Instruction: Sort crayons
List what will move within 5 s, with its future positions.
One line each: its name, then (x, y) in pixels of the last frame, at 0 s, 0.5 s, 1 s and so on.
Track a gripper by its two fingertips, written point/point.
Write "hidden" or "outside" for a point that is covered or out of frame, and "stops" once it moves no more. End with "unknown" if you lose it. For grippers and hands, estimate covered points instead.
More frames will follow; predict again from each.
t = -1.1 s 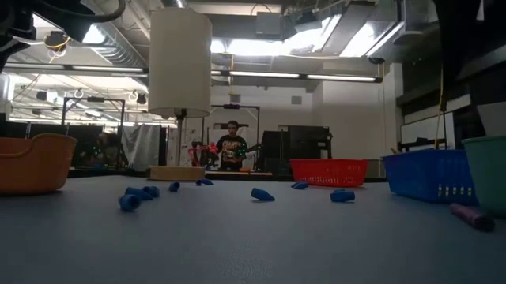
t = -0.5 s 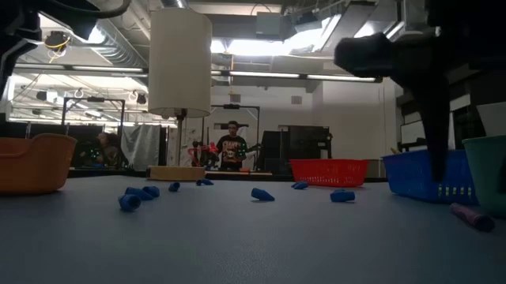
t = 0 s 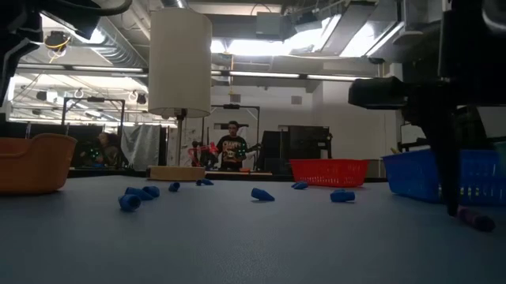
purple crayon: (474, 219) (439, 197) (403, 175) (274, 110) (121, 35) (58, 43) (16, 57) hidden hidden hidden hidden
robot's left gripper: outside outside (16, 96)/(11, 96) outside outside outside outside outside (132, 14)/(126, 6) (130, 44)/(124, 38) (131, 52)/(126, 47)
robot's right gripper: outside/(458, 221) (497, 234)/(483, 230) (430, 195)/(422, 193) (245, 119)/(243, 118) (116, 20)/(116, 20) (55, 31)/(57, 30) (10, 47)/(12, 46) (8, 54)/(17, 51) (22, 57)/(36, 51) outside outside

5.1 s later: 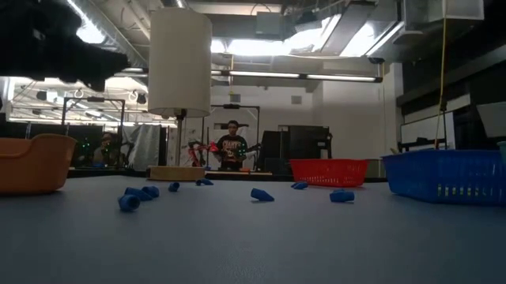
robot's right gripper: outside outside (405, 26)/(405, 27) (419, 38)/(418, 39) (407, 57)/(406, 57) (397, 66)/(397, 66) (397, 80)/(396, 80) stops

